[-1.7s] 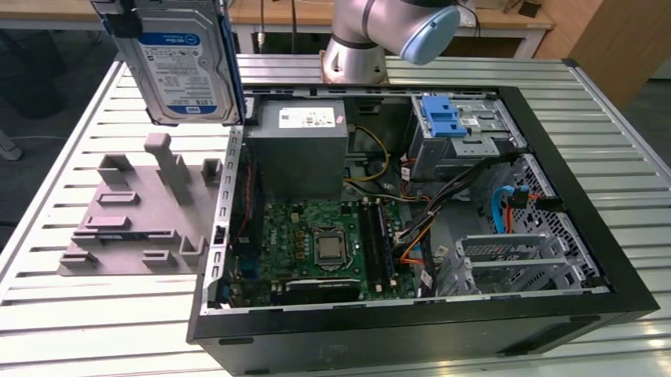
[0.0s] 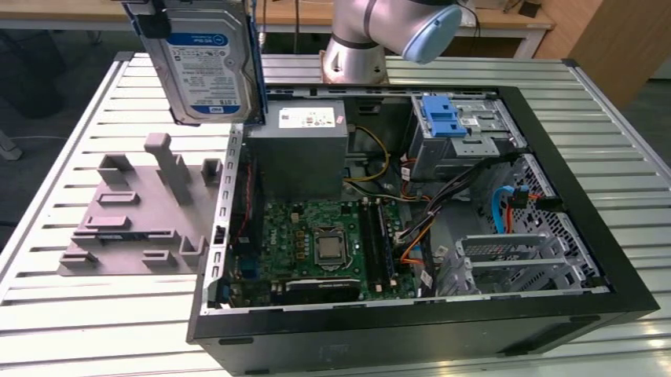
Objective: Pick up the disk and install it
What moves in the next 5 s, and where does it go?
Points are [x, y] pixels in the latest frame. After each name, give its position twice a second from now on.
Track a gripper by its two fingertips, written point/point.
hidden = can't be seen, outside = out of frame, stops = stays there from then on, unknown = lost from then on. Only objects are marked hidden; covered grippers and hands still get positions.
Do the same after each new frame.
hard disk in blue caddy: [204, 61] [206, 61] [213, 61] [225, 61] [238, 61] [255, 61] [274, 61] [294, 62] [316, 63] [332, 63] [337, 68]
black two-finger gripper: [156, 37]/[160, 28] [158, 37]/[162, 28] [165, 37]/[170, 28] [178, 37]/[182, 28] [193, 37]/[197, 28] [212, 37]/[215, 29] [234, 37]/[237, 29] [257, 38]/[259, 30] [280, 39]/[281, 30] [299, 39]/[300, 30] [303, 45]/[304, 36]

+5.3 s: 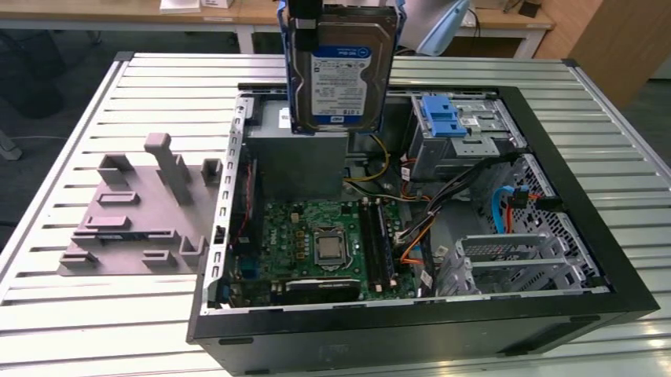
hard disk in blue caddy: [340, 71] [340, 73] [340, 75] [341, 76] [341, 80] [344, 88] [351, 93] [366, 95] [371, 103] [374, 112] [378, 128]
black two-finger gripper: [306, 49]/[307, 40] [306, 51]/[307, 42] [307, 53]/[308, 44] [307, 55]/[308, 46] [307, 60]/[308, 51] [308, 68]/[309, 58] [316, 73]/[316, 63] [334, 75]/[334, 65] [339, 84]/[339, 73] [342, 94]/[342, 83] [344, 112]/[344, 101]

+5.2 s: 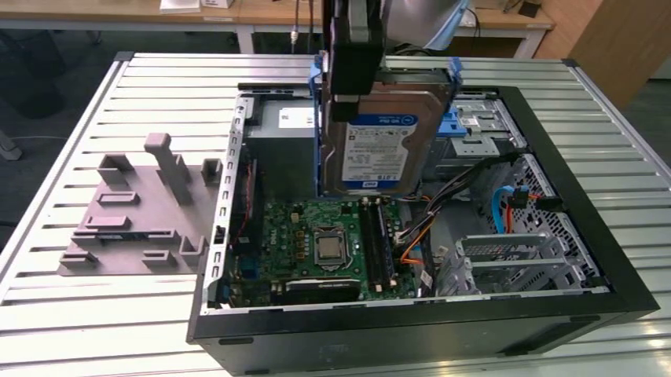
hard disk in blue caddy: [380, 135] [392, 142] [407, 146] [425, 148] [425, 148] [432, 155] [441, 164] [453, 172] [468, 178] [483, 183] [490, 189]
black two-finger gripper: [345, 119]/[345, 108] [358, 127]/[357, 115] [375, 131]/[374, 118] [395, 133]/[393, 120] [396, 134]/[394, 121] [402, 141]/[400, 129] [411, 153]/[409, 140] [423, 162]/[420, 149] [439, 169]/[435, 156] [456, 175]/[451, 163] [464, 183]/[460, 170]

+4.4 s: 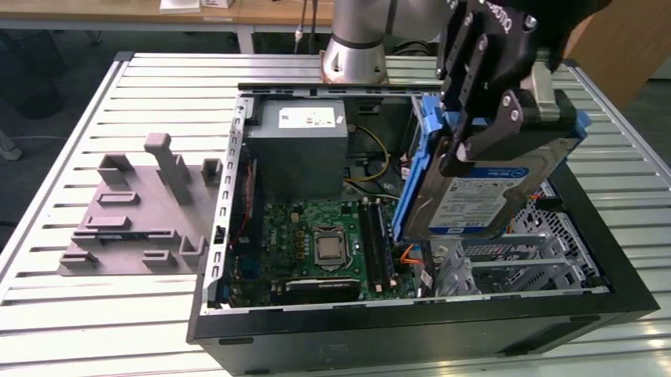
hard disk in blue caddy: [481, 182] [488, 188] [498, 192] [510, 192] [519, 193] [529, 194] [542, 196] [550, 196] [556, 197] stops
black two-finger gripper: [454, 174]/[450, 161] [463, 182]/[458, 168] [473, 187]/[469, 173] [488, 187]/[483, 174] [498, 188]/[493, 175] [508, 190]/[503, 176] [523, 192]/[518, 179] [533, 193]/[527, 180] [540, 194]/[534, 181] [545, 196]/[539, 182] [545, 197]/[539, 184]

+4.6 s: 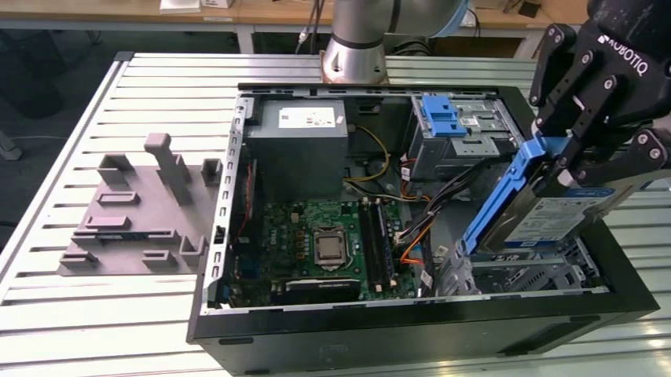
hard disk in blue caddy: [560, 199] [558, 201] [557, 203] [555, 205] [553, 207] [549, 211] [546, 215] [542, 218] [539, 222] stops
black two-finger gripper: [546, 196]/[540, 182] [545, 198]/[539, 184] [544, 200]/[538, 186] [543, 202]/[537, 188] [541, 204]/[535, 190] [538, 207]/[532, 194] [534, 211]/[528, 197] [531, 215]/[525, 201] [527, 218]/[522, 205] stops

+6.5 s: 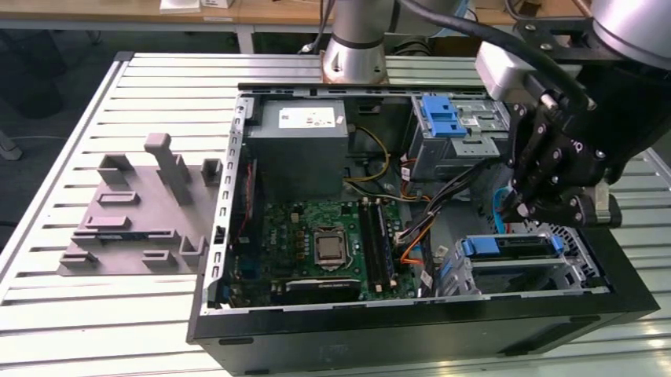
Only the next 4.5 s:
black two-finger gripper: [512, 221]/[506, 209] [510, 222]/[505, 210] [511, 223]/[505, 210] [516, 222]/[508, 208] [521, 222]/[511, 205] [526, 221]/[514, 203] [531, 220]/[519, 201] [535, 216]/[525, 202] [539, 213]/[532, 202] [544, 210]/[538, 203]

